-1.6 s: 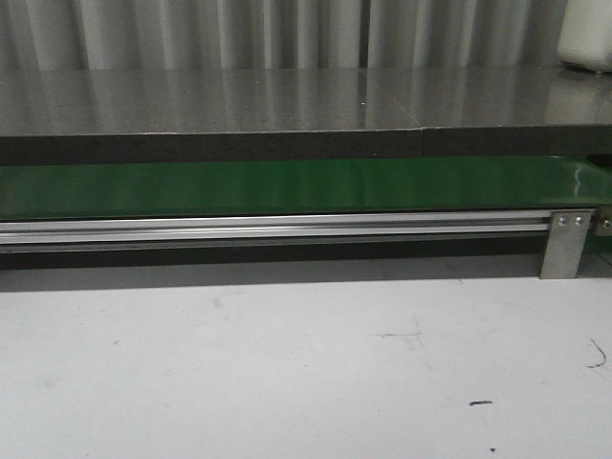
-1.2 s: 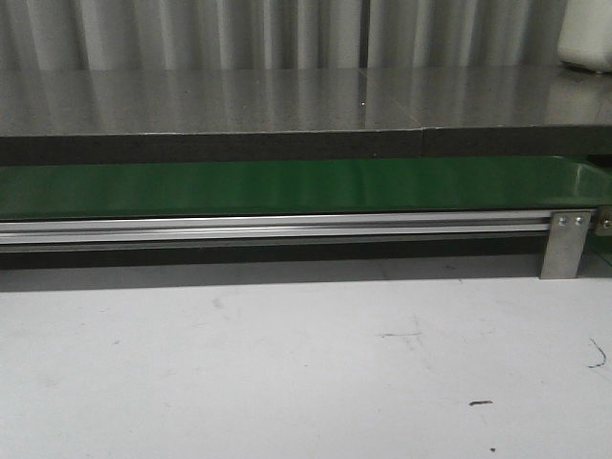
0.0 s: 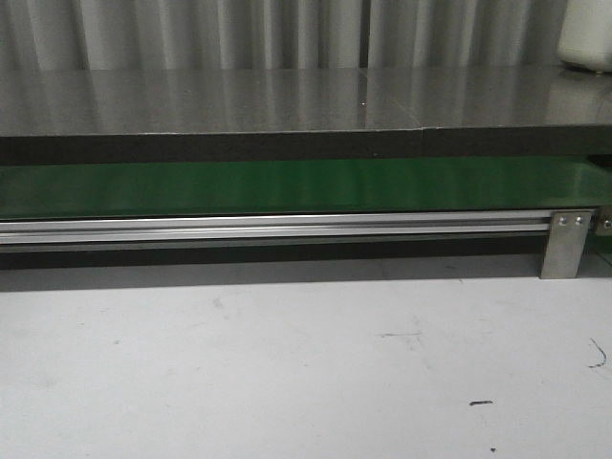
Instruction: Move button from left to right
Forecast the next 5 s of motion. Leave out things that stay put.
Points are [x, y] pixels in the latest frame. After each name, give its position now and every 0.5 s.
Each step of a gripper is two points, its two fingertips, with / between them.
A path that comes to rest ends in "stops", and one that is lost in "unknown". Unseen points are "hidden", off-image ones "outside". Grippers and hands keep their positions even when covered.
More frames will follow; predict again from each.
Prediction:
black push button with orange cap: hidden hidden hidden [2, 177] [37, 177] [80, 177] [123, 176] [165, 175] [207, 174] [250, 173] [292, 172]

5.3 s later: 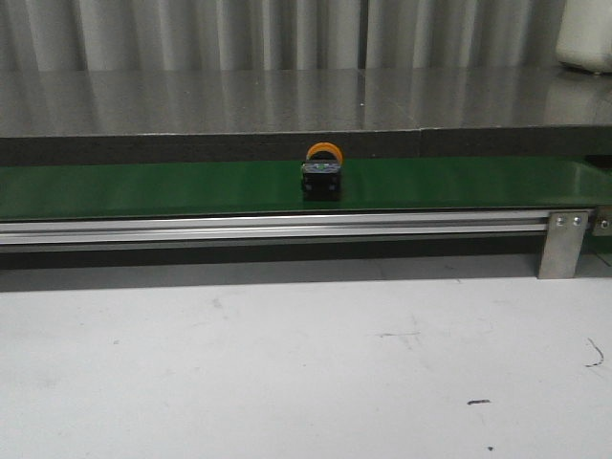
black push button with orange cap: [322, 171] [365, 170] [408, 168] [452, 167] [493, 165] [528, 164] [600, 125] hidden hidden hidden hidden
black robot gripper: outside outside outside [571, 80]/[610, 80] [496, 128]/[580, 127] [489, 181]/[552, 179] [566, 147]/[609, 147] outside outside outside outside

